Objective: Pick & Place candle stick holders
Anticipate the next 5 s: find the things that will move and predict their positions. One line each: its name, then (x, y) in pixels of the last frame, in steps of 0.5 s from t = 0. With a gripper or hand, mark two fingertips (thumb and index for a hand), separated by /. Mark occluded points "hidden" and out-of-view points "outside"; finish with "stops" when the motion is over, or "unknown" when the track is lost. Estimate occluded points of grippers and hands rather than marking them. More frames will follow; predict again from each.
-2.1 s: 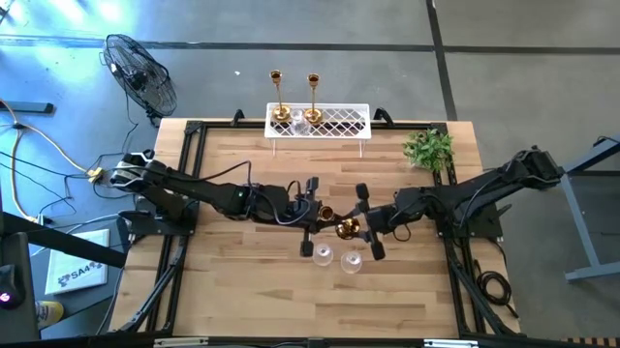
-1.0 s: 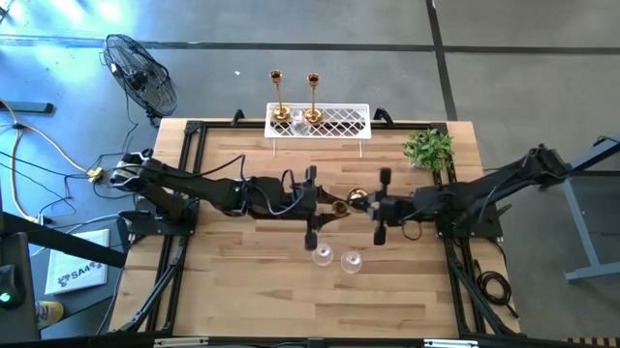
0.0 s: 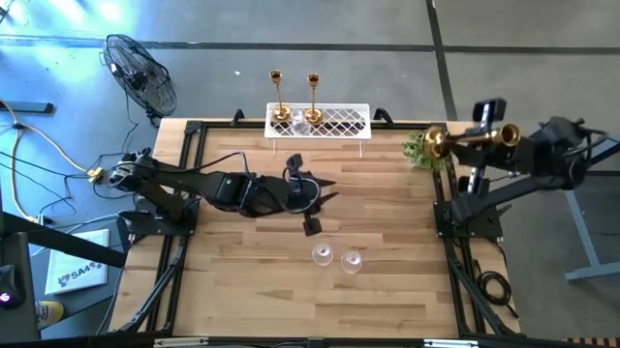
gold candlestick holder: (467, 139) (428, 118) (392, 96) (353, 76) (342, 79) (349, 88) (352, 93) (348, 92) (348, 93) stops
robot's left gripper: (335, 185)/(338, 194) (323, 181)/(326, 190) (305, 180)/(309, 188) (294, 185)/(298, 192) (293, 193)/(296, 201) (294, 199)/(297, 207) (302, 199)/(304, 206) (319, 207)/(321, 216) (324, 220)/(324, 229) stops
robot's right gripper: (441, 143)/(441, 143) (404, 129)/(404, 128) (372, 94)/(372, 93) (346, 81)/(346, 80) (334, 87)/(334, 86) (350, 91)/(350, 90) (348, 98)/(348, 98) (343, 99)/(344, 98) (345, 98)/(345, 98) (344, 102)/(345, 101) (341, 106)/(342, 105)

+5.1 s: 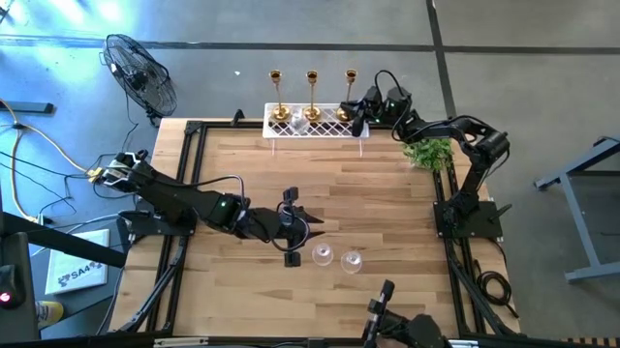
human hand: (380, 341)/(386, 330) (380, 341)/(386, 330) (378, 343)/(385, 332) (385, 343)/(391, 326) (388, 340)/(396, 314) (393, 342)/(400, 320) outside outside outside outside outside
robot's left gripper: (324, 223)/(324, 232) (324, 224)/(324, 233) (323, 225)/(323, 233) (322, 226)/(322, 235) (320, 226)/(320, 235) (319, 227)/(319, 235) (318, 227)/(319, 235) (318, 229)/(318, 238) (312, 250)/(311, 259) (304, 259)/(303, 268) (307, 255)/(307, 264)
robot's right gripper: (340, 107)/(341, 105) (339, 110)/(342, 104) (337, 112)/(341, 103) (339, 109)/(343, 100) (341, 110)/(346, 101) (342, 112)/(346, 101) (355, 107)/(361, 97) (367, 131)/(370, 119) (421, 225)/(408, 213) (407, 241)/(401, 231) (398, 263)/(393, 256)

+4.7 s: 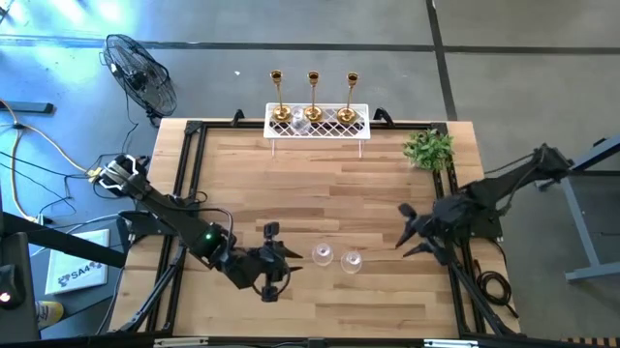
robot's right gripper: (402, 255)/(396, 247) (396, 264)/(391, 257) (394, 262)/(387, 252) (395, 264)/(382, 243) (383, 254)/(377, 231) (378, 256)/(374, 233) (378, 256)/(375, 234) (380, 261)/(375, 240) (376, 263)/(370, 242) (369, 271)/(360, 250) (366, 273)/(355, 254)

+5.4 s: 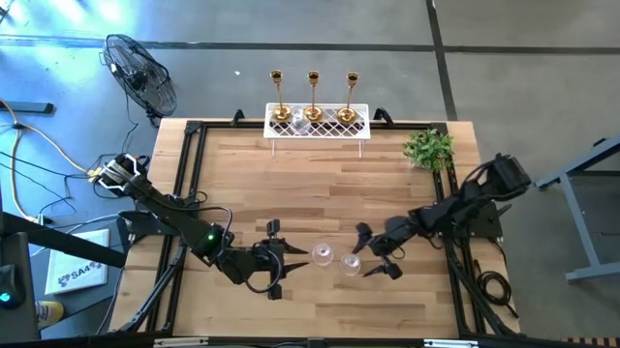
clear glass candle holder: (350, 265) (351, 266) (352, 267) (352, 267) (353, 268) (354, 269) (353, 268) (349, 245) (341, 206) (332, 165) (325, 130)
robot's left gripper: (308, 254)/(309, 263) (308, 256)/(309, 265) (308, 256)/(309, 265) (308, 256)/(309, 265) (308, 256)/(309, 265) (308, 256)/(309, 265) (308, 258)/(308, 267) (308, 258)/(308, 267) (308, 252)/(309, 260) (305, 251)/(305, 260) (291, 241)/(293, 250)
robot's right gripper: (362, 276)/(350, 258) (359, 279)/(344, 262) (359, 278)/(345, 263) (358, 277)/(345, 263) (358, 276)/(347, 265) (355, 274)/(350, 268) (355, 273)/(349, 267) (349, 251)/(344, 244) (338, 198)/(335, 189) (334, 141)/(333, 133) (322, 127)/(323, 120)

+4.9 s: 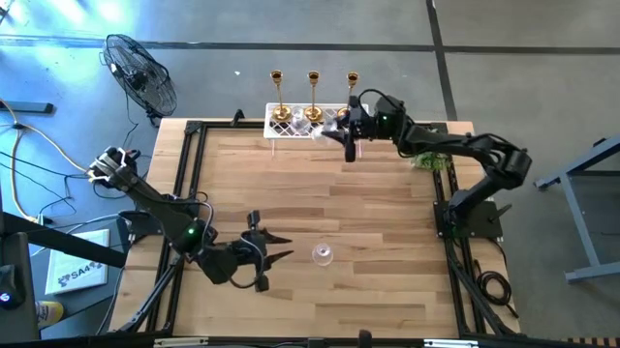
robot's left gripper: (293, 242)/(294, 251) (286, 228)/(289, 236) stops
robot's right gripper: (322, 131)/(323, 124) (320, 119)/(322, 112) (321, 120)/(324, 113) stops

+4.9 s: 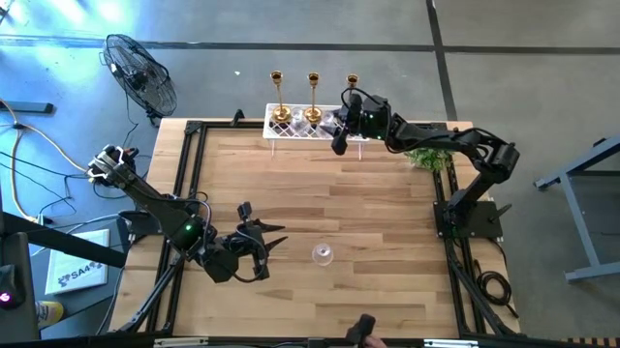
robot's left gripper: (285, 228)/(288, 237) (285, 228)/(288, 237) (285, 228)/(288, 237) (285, 228)/(288, 237) (285, 228)/(287, 237) (285, 229)/(287, 238) (285, 230)/(287, 238) (283, 236)/(284, 245) (292, 248)/(293, 257) (307, 261)/(308, 269) (310, 264)/(310, 272)
robot's right gripper: (320, 126)/(326, 114) (321, 125)/(326, 113) (317, 127)/(322, 114) (319, 125)/(325, 113) (320, 121)/(327, 109) (317, 126)/(323, 113) (318, 120)/(325, 107) (327, 148)/(332, 130) (392, 241)/(379, 224) (389, 255)/(378, 240) (387, 256)/(376, 241)

